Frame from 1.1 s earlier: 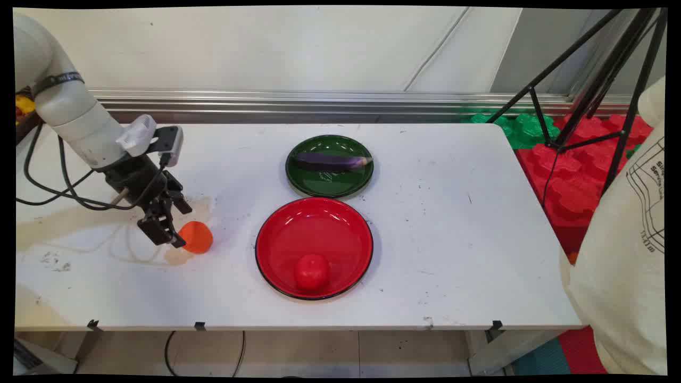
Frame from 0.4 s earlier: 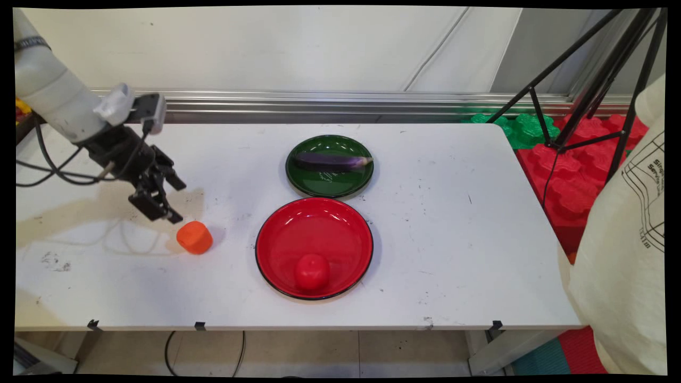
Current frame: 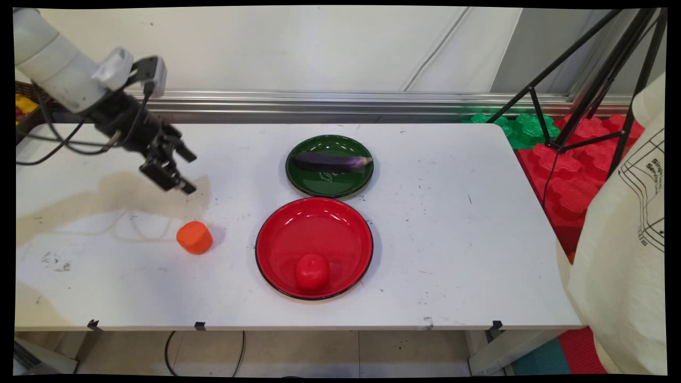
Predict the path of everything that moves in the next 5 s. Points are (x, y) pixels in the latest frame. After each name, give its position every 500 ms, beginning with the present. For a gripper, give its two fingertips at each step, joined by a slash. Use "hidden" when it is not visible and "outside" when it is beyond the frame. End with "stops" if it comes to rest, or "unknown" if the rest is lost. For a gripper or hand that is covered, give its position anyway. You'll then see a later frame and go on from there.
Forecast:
purple eggplant: (331, 163) (331, 163) (331, 163) (331, 163) (331, 163) (331, 163) (331, 163) (331, 163) (331, 161) (329, 153) (321, 138)
robot gripper: (191, 190)/(193, 159) (221, 162)/(220, 133) (249, 150)/(244, 122) (273, 152)/(268, 126) (287, 158)/(283, 133) (295, 164)/(295, 141) (304, 170)/(307, 149) (309, 169)/(313, 153) (310, 167)/(314, 154) (309, 159)/(312, 147) (300, 143)/(304, 132)

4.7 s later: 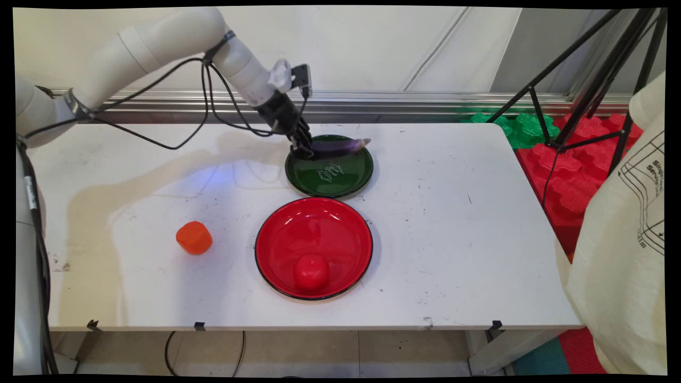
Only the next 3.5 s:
purple eggplant: (328, 150) (317, 131) (299, 114) (264, 111) (227, 123) (204, 144) (197, 164) (198, 182)
robot gripper: (309, 155)/(311, 144) (296, 138)/(300, 127) (276, 121)/(281, 110) (240, 118)/(245, 105) (202, 129)/(208, 116) (178, 150)/(185, 138) (172, 169)/(180, 156) (172, 186)/(181, 172)

